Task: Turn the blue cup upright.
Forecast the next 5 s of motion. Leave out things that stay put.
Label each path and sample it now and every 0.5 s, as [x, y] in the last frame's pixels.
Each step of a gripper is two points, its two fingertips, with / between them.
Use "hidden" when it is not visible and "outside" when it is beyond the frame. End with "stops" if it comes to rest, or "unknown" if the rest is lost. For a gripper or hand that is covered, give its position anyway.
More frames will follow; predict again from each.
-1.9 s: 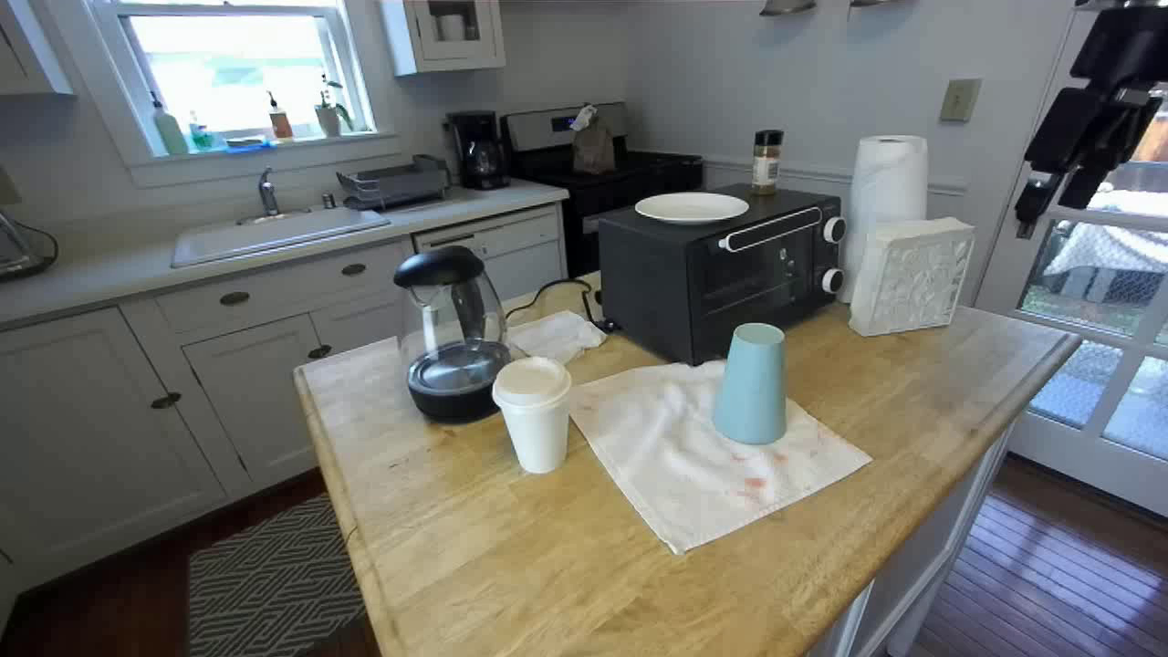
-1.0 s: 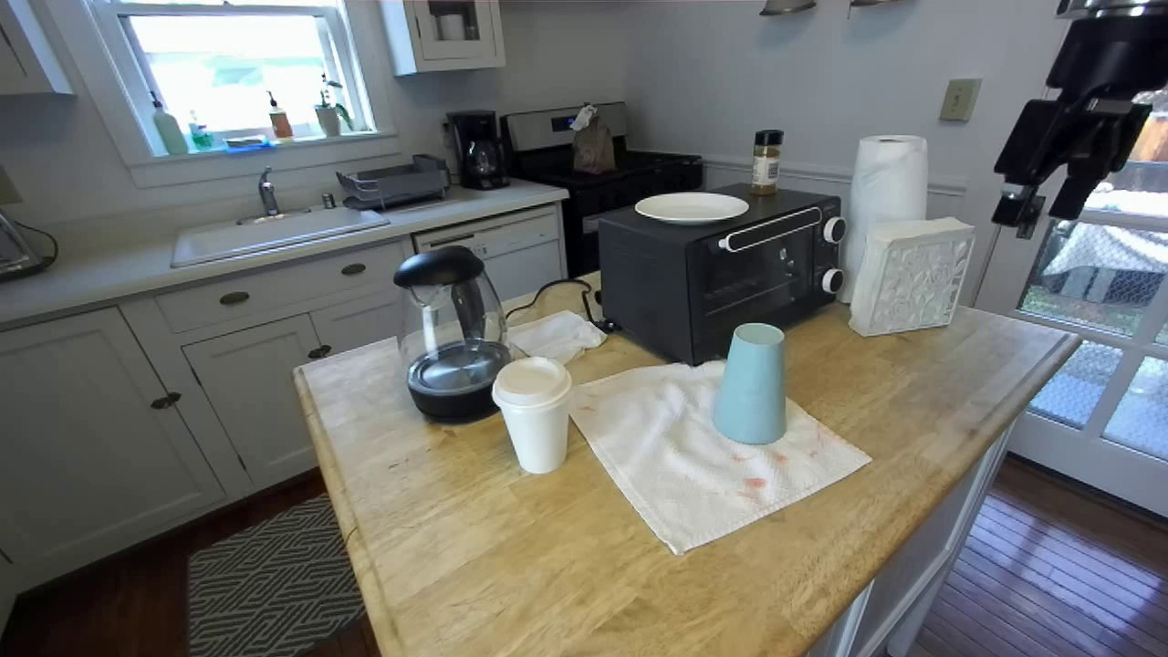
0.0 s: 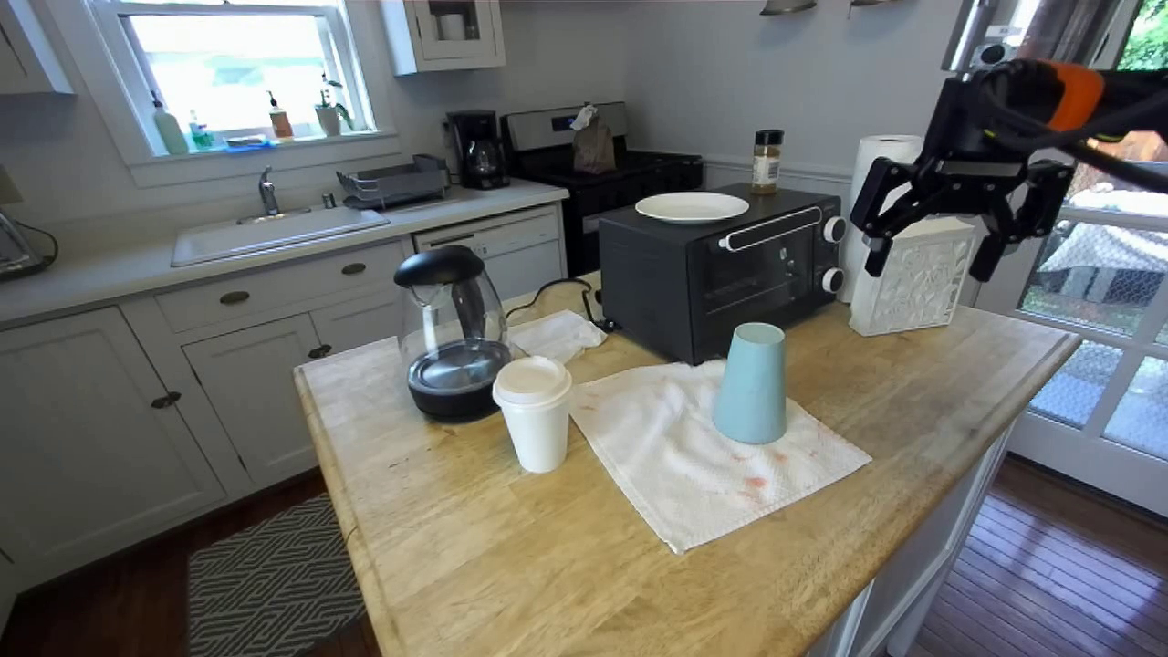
gripper: [973, 277]/[876, 273] [938, 297]/[845, 289] [929, 312]/[838, 305] [873, 322]/[788, 317] [824, 330]/[746, 326] [802, 340]/[727, 338] [798, 349]/[725, 347] [800, 367]/[738, 368] [791, 367]/[734, 367] [769, 355]/[713, 351] [785, 356]/[730, 351]

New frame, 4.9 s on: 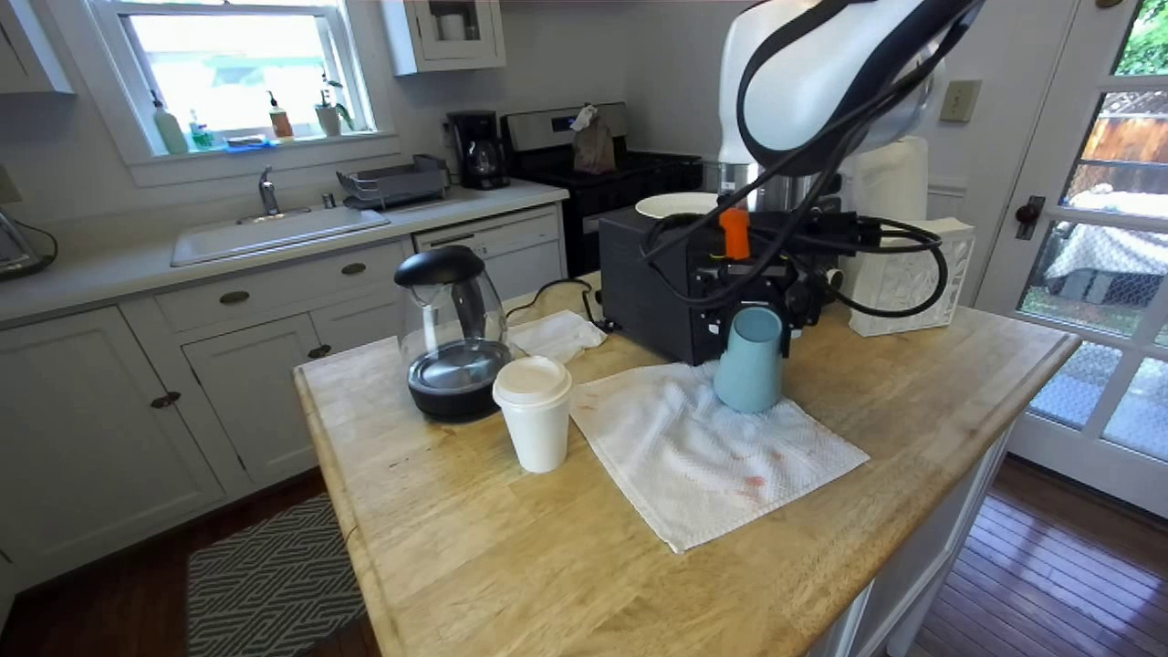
light blue cup: [750, 361] [756, 363] [762, 365] [758, 389] [753, 418] [753, 425] [754, 426] [757, 430] [754, 430] [741, 406] [736, 370]
gripper: [783, 354]/[727, 350] [787, 358]/[732, 351] [794, 365]/[737, 357] [809, 368]/[732, 359] [813, 371]/[735, 362] [826, 358]/[751, 351] [842, 375]/[764, 372] [845, 399]/[772, 398] [813, 410]/[783, 408] [785, 391]/[780, 391] [781, 342]/[776, 342]

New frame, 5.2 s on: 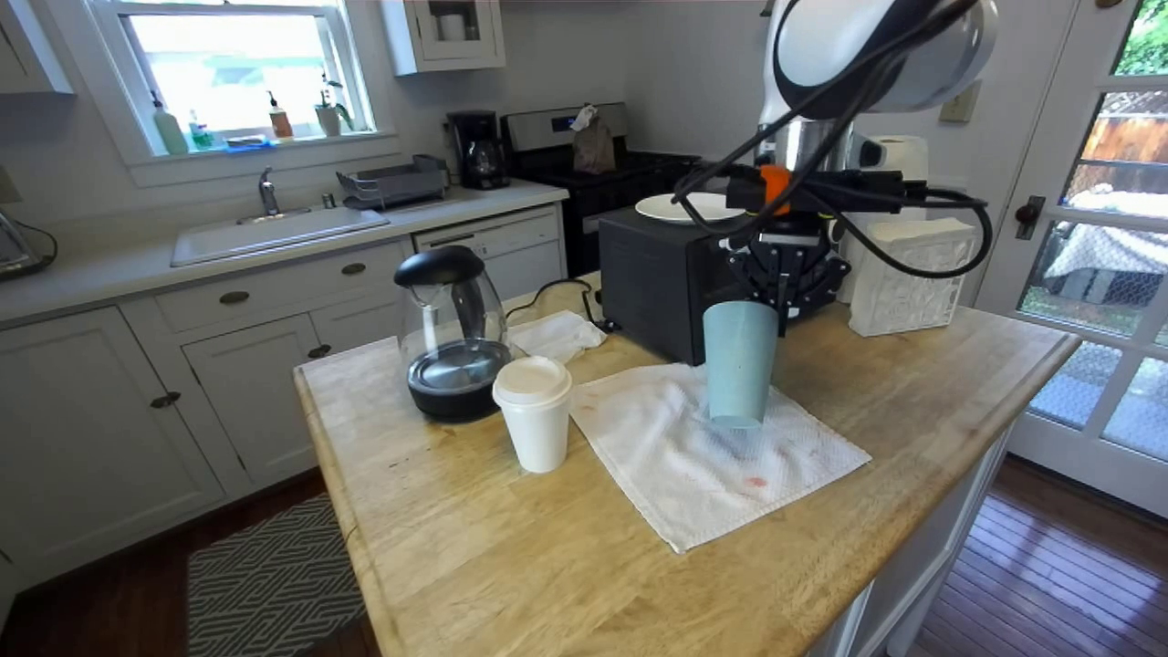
light blue cup: [739, 361] [745, 375] [756, 356] [760, 351] [762, 353] [765, 355] stops
gripper: [781, 334]/[776, 334] [785, 342]/[780, 342] [794, 322]/[790, 322] [795, 312]/[791, 312] [797, 317]/[793, 316] [806, 320]/[784, 318] [822, 314]/[762, 306] [836, 288]/[761, 282] [858, 274]/[779, 272] [886, 244]/[803, 247] [891, 231]/[808, 233]

